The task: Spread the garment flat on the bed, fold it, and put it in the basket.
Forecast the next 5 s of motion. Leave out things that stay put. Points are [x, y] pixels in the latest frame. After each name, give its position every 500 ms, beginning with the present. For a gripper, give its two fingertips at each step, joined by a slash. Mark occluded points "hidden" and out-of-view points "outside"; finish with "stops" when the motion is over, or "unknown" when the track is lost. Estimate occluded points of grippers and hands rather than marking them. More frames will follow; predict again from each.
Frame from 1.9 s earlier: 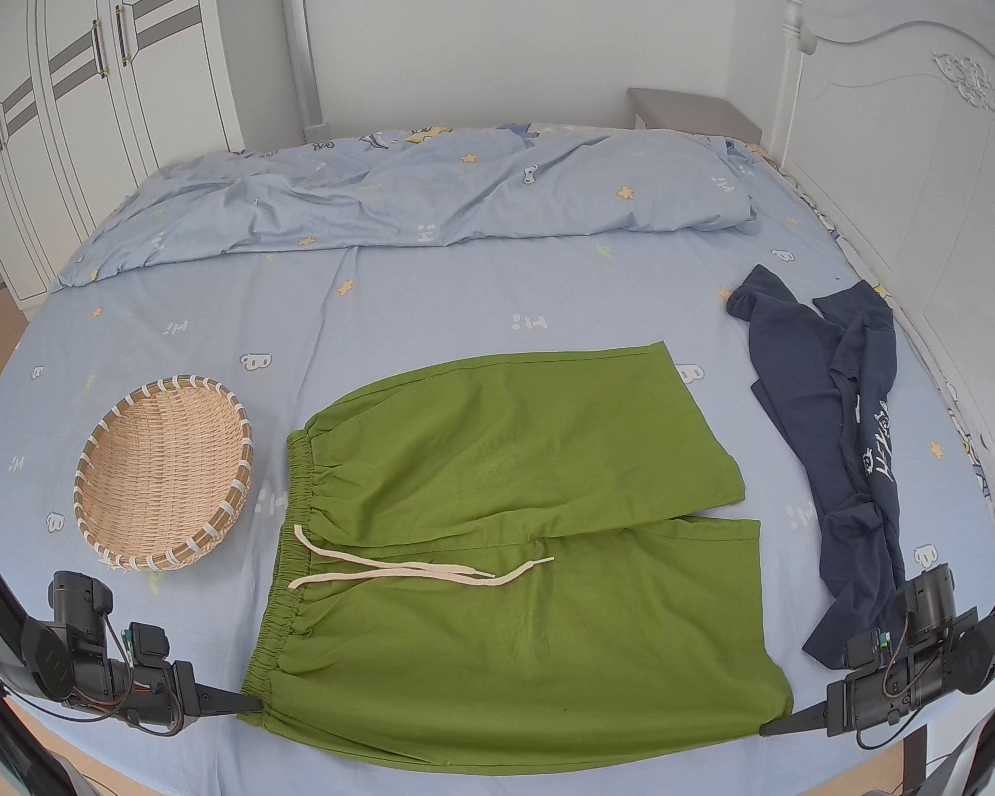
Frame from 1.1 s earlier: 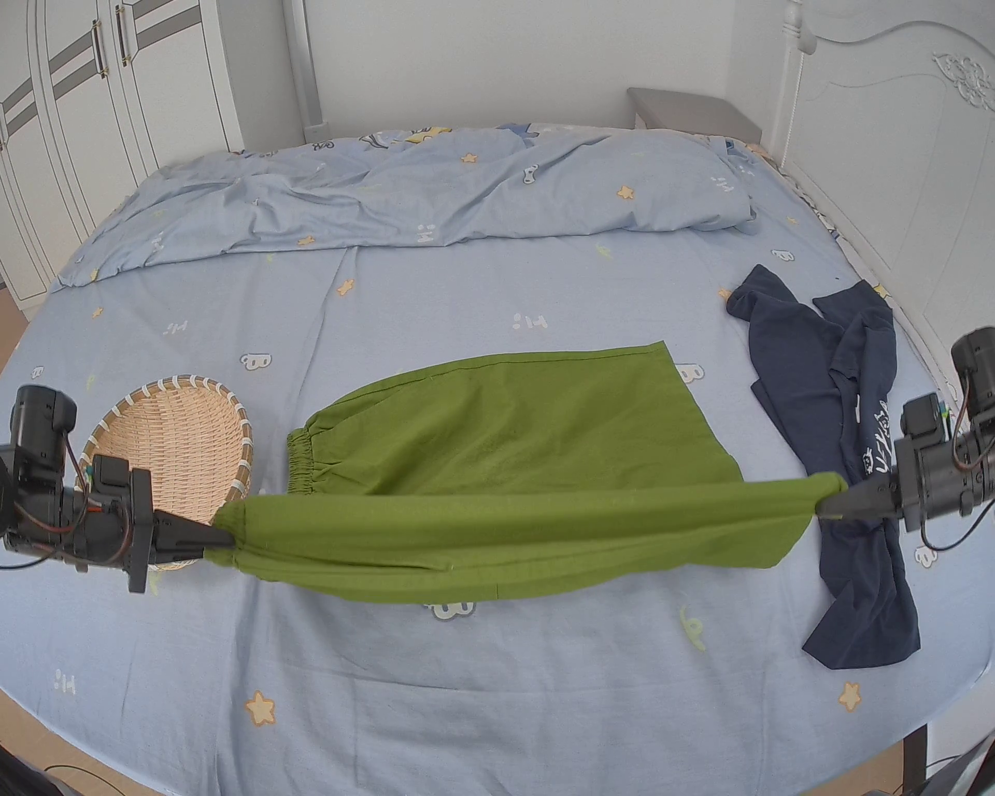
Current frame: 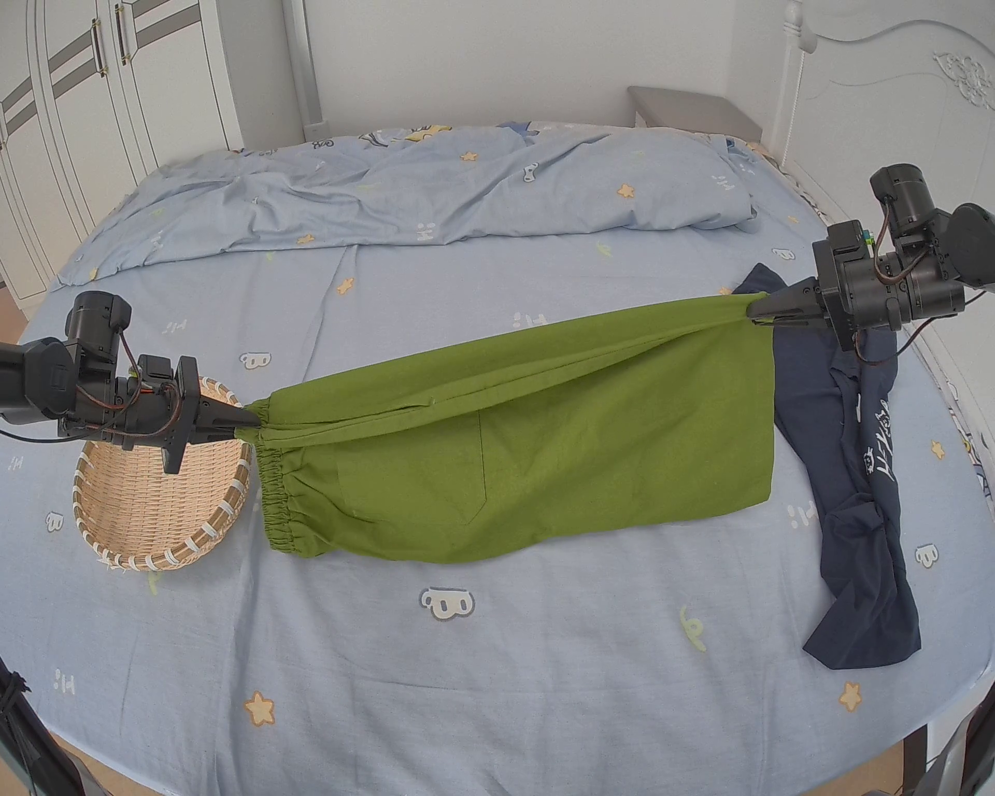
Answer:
green shorts: [525, 438] [522, 443] [524, 444] [526, 447] [527, 452] [525, 449] [523, 440] [520, 439] [518, 443] [514, 449] [510, 454]
robot's left gripper: [248, 423]/[251, 417] [254, 411]/[257, 405] [258, 420]/[261, 414] [258, 422]/[260, 417] [259, 422]/[262, 417] [257, 421]/[259, 415] [254, 419]/[256, 414] [260, 414]/[263, 409] [266, 409]/[268, 404] [267, 417]/[274, 405] [271, 441]/[305, 387]
robot's right gripper: [751, 315]/[754, 320] [735, 359]/[739, 364] [749, 315]/[752, 319] [752, 354]/[755, 358] [752, 371]/[754, 374] [755, 342]/[758, 344] [723, 325]/[726, 328] [714, 326]/[717, 328] [707, 337]/[711, 339] [697, 341]/[700, 343] [672, 335]/[702, 352]

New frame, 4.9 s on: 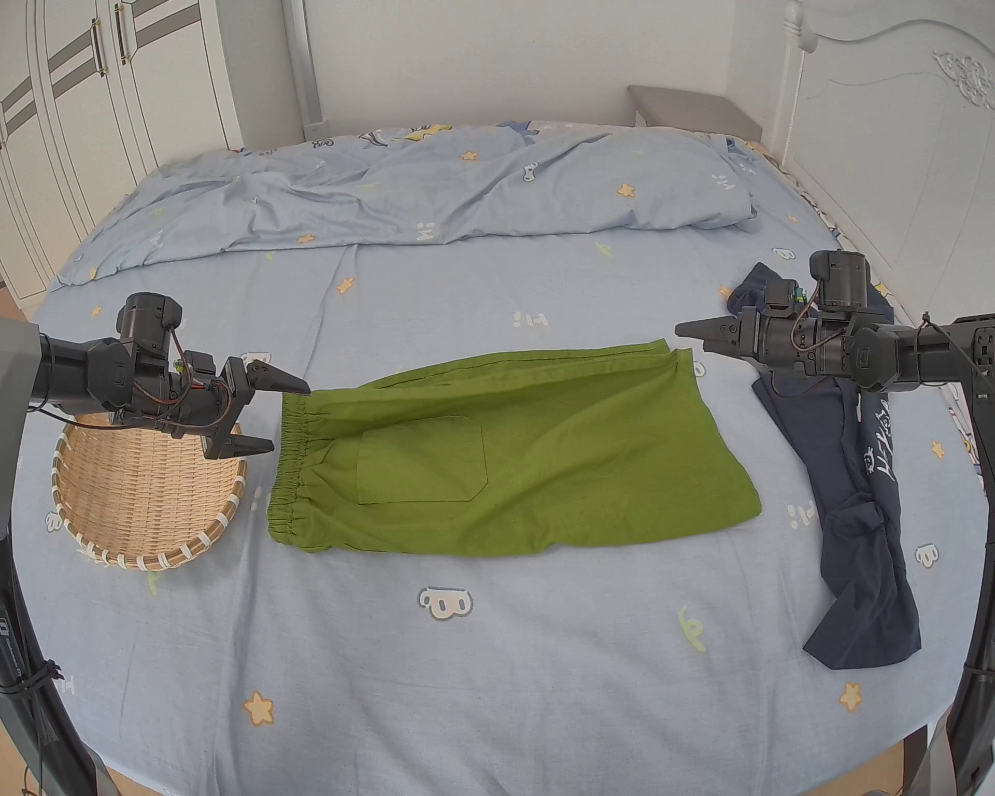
robot's left gripper: [268, 440]/[301, 386] [284, 435]/[321, 380] [311, 419]/[350, 367] [319, 374]/[351, 319] [292, 382]/[327, 322] [269, 464]/[308, 412] [274, 479]/[313, 437] [275, 487]/[317, 451] [282, 497]/[329, 467] [291, 488]/[333, 450] [311, 488]/[346, 445]
robot's right gripper: [676, 333]/[702, 348] [673, 360]/[704, 377] [698, 387]/[726, 404] [710, 380]/[736, 398] [714, 374]/[740, 392] [715, 373]/[740, 390] [715, 376]/[739, 392] [713, 377]/[738, 393] [712, 378]/[736, 394] [711, 376]/[736, 392] [718, 366]/[742, 388]

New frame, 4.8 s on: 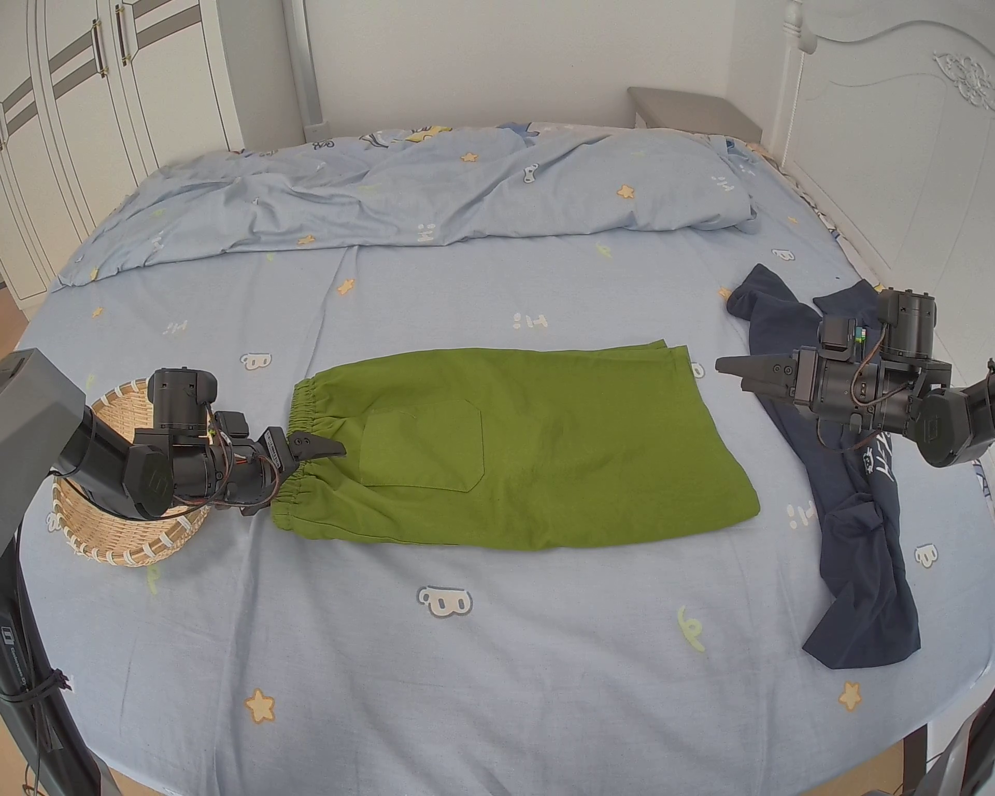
green shorts: [510, 446] [513, 446] [504, 446] [499, 446] [499, 446] [501, 450] [503, 453] [507, 514] [512, 589] [507, 634] [487, 631]
robot's left gripper: [298, 488]/[338, 449] [327, 475]/[335, 464] [313, 466]/[318, 459] [308, 458]/[312, 451] [308, 459]/[313, 452] [309, 460]/[313, 453] [308, 464]/[312, 457] [293, 507]/[299, 501] [281, 632]/[287, 628] [280, 673]/[286, 671] [263, 672]/[271, 671]
robot's right gripper: [714, 368]/[738, 385] [716, 382]/[744, 411] [710, 406]/[739, 430] [675, 434]/[707, 455] [662, 457]/[692, 477] [687, 459]/[696, 468] [695, 459]/[697, 461] [729, 469]/[731, 472] [744, 591]/[745, 593] [744, 629]/[747, 630] [753, 585]/[772, 599]

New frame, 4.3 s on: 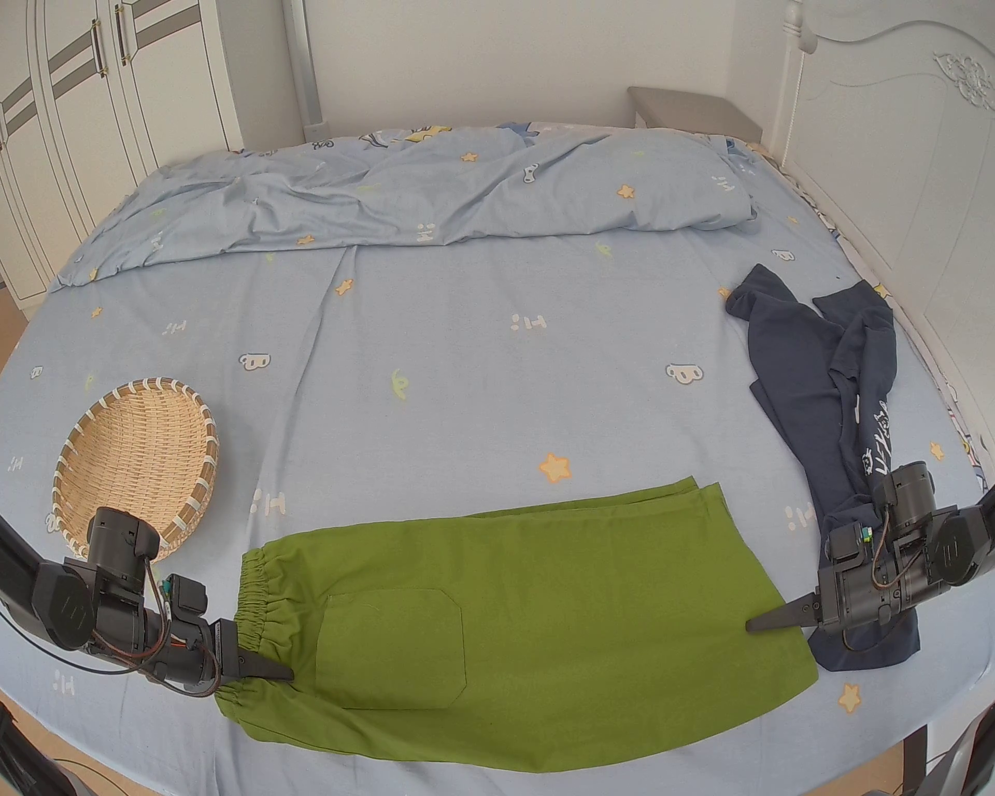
green shorts: [515, 634] [495, 632] [475, 630] [456, 628] [459, 618] [495, 618] [552, 622] [575, 625] [586, 629] [596, 635] [602, 641]
robot's left gripper: [279, 671]/[285, 668] [272, 671]/[279, 670] [242, 649]/[250, 648] [217, 605]/[226, 605] [245, 568]/[257, 569] [329, 562]/[345, 565] [479, 575]/[498, 581] [562, 567]/[581, 572] [627, 580]/[645, 585] [652, 609]/[669, 615] [661, 632]/[676, 638]
robot's right gripper: [746, 625]/[748, 625] [740, 609]/[760, 620] [772, 526]/[790, 546] [791, 485]/[806, 507] [808, 459]/[823, 483] [807, 459]/[823, 481] [809, 459]/[825, 481] [808, 461]/[825, 482] [804, 465]/[823, 485] stops

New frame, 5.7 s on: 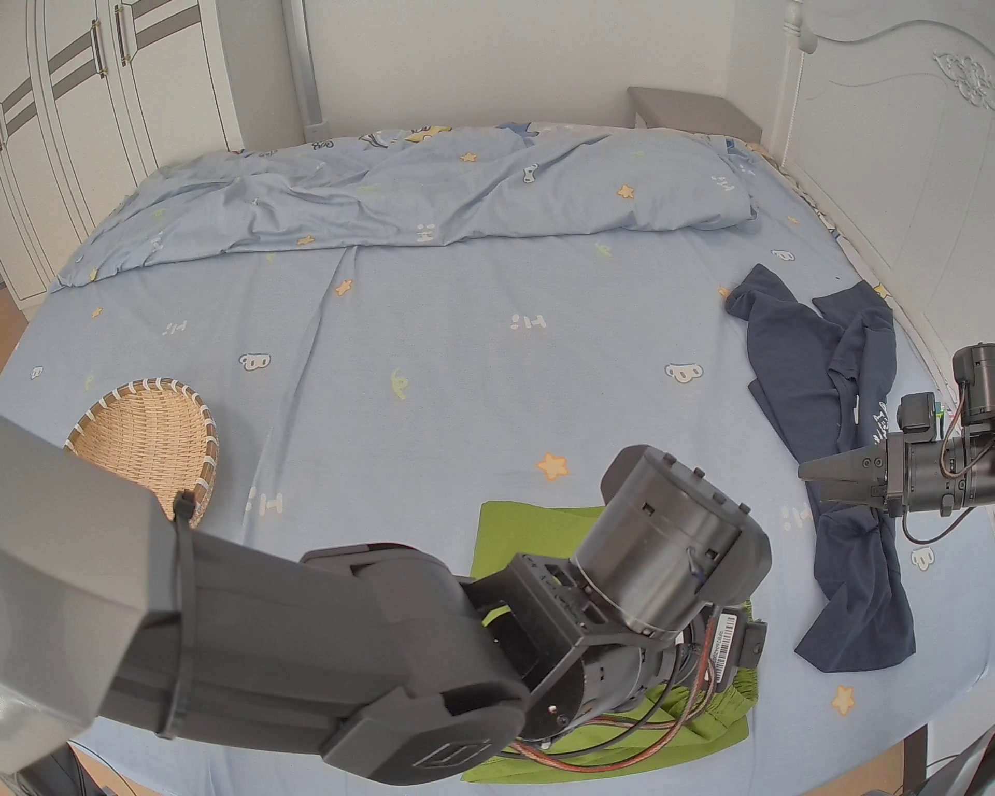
green shorts: [605, 644] [600, 644] [600, 644] [609, 644] [609, 644] [610, 644] [598, 639] [511, 603] [410, 525] [393, 508] [375, 497]
woven wicker basket: [135, 471] [135, 471] [135, 471] [135, 471] [135, 471] [135, 471] [135, 471] [135, 471] [141, 473] [176, 480] [219, 486]
robot's left gripper: [642, 601]/[756, 620] [523, 579]/[623, 554] [456, 574]/[527, 550] [489, 622]/[553, 602] [512, 640]/[575, 624] [531, 666]/[597, 656] [554, 671]/[562, 670] [456, 618]/[465, 615] [376, 507]/[383, 504] [372, 496]/[379, 493] [365, 501]/[373, 499]
robot's right gripper: [797, 474]/[816, 493] [719, 557]/[744, 553] [638, 697]/[675, 667] [676, 764]/[711, 732] [707, 695]/[738, 670] [738, 540]/[764, 536] [748, 493]/[772, 495] [758, 485]/[781, 490] stops

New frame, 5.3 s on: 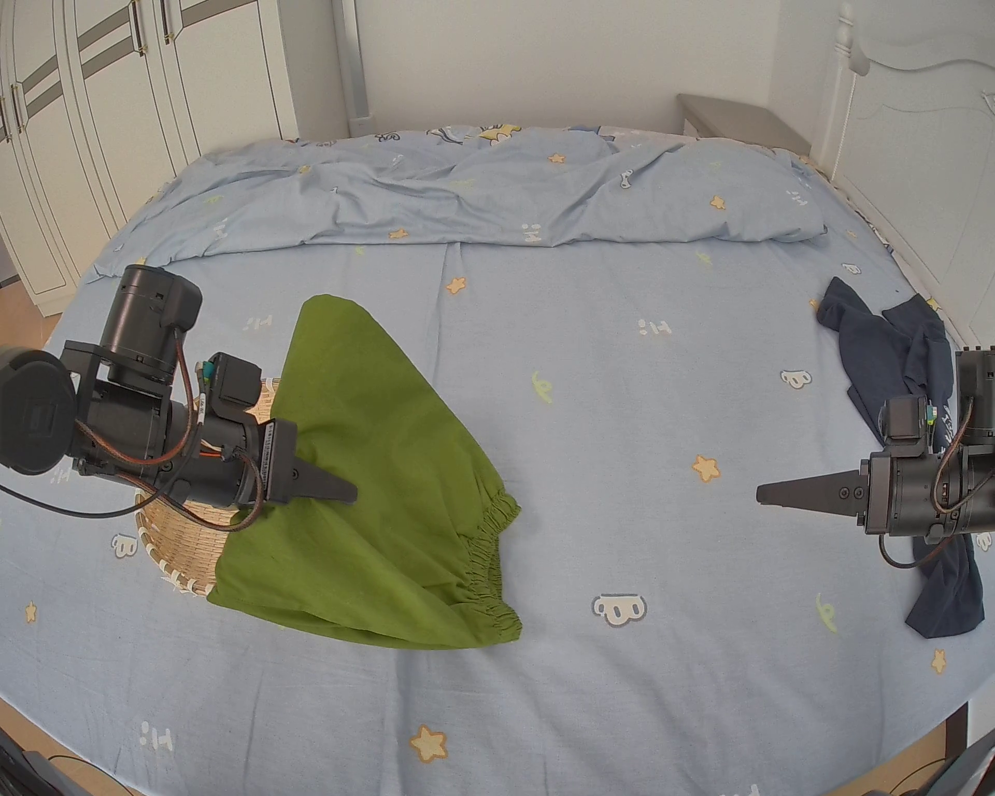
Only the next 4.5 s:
green shorts: [364, 491] [342, 432] [257, 403] [276, 464] [280, 477] stops
robot's left gripper: [343, 483]/[351, 482] [318, 421]/[326, 423] [224, 370]/[230, 370] [223, 445]/[228, 440] [219, 467]/[223, 460] [193, 481]/[230, 424] [126, 446]/[170, 379] [61, 516]/[89, 464] [102, 715]/[130, 732] [39, 675]/[93, 702]
robot's right gripper: [755, 496]/[777, 498] [758, 496]/[779, 496] [763, 493]/[783, 492] [764, 495]/[783, 493] [762, 501]/[781, 497] [760, 504]/[779, 500] [764, 509]/[783, 501] [853, 628]/[860, 578] [873, 760]/[884, 685] [886, 756]/[913, 683]

